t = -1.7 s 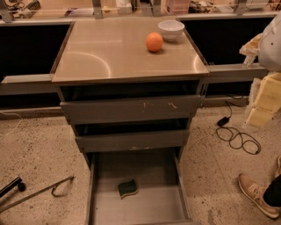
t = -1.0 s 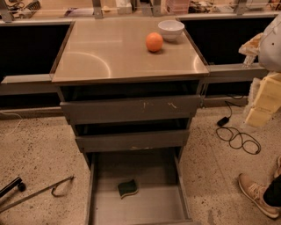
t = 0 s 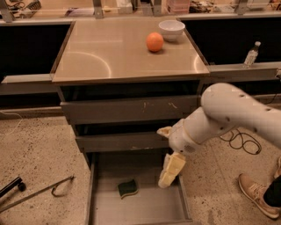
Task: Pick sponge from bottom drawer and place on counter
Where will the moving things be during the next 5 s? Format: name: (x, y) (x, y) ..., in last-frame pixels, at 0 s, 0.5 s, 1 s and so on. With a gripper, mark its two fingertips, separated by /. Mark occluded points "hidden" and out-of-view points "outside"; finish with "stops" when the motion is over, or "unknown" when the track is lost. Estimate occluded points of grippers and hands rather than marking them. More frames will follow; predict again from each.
robot gripper: (162, 186)/(158, 131) (160, 184)/(158, 132) (157, 187)/(156, 136) (148, 196)/(151, 150) (140, 201)/(147, 157) (135, 202)/(142, 161) (130, 202)/(137, 164) (124, 201)/(131, 168) (124, 202)/(129, 170) stops

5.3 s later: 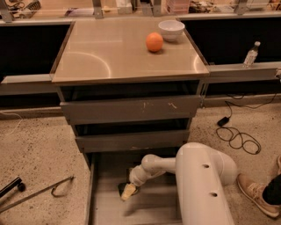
green and yellow sponge: (128, 189) (128, 189) (128, 189) (128, 189) (128, 189) (128, 189) (128, 189) (126, 192) (126, 194) stops
robot gripper: (123, 200)/(130, 170) (127, 202)/(134, 173) (128, 205)/(135, 177) (126, 204)/(132, 176) (124, 204)/(130, 176) (122, 206)/(129, 177) (121, 207)/(128, 178) (121, 202)/(124, 185) (121, 200)/(122, 191) stops

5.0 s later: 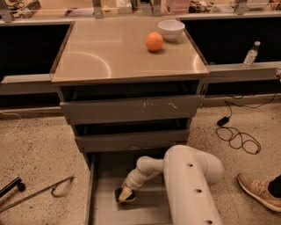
green and yellow sponge: (125, 195) (124, 190) (124, 186) (123, 184) (122, 177) (119, 166) (115, 153) (114, 143) (110, 114) (107, 90) (104, 74)
robot gripper: (120, 200)/(122, 192) (120, 195)/(121, 186) (120, 192)/(120, 182) (119, 191)/(119, 180) (117, 184)/(117, 173) (114, 173)/(114, 161) (111, 161)/(110, 147) (110, 152)/(109, 137) (106, 124)/(104, 107) (102, 100)/(100, 81) (99, 86)/(96, 65)

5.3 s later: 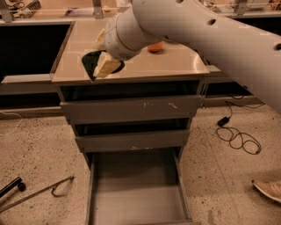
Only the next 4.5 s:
green and yellow sponge: (102, 64) (106, 53) (109, 49) (111, 44) (111, 49) (109, 56) (108, 58) (108, 57) (109, 56) (111, 56)
robot gripper: (97, 76)/(94, 54) (102, 64)/(100, 44) (105, 58)/(104, 40) (106, 52)/(105, 35) (106, 56)/(106, 41) (104, 63)/(105, 48) (103, 65)/(105, 51) (103, 63)/(105, 50) (104, 67)/(107, 42) (106, 72)/(109, 34)

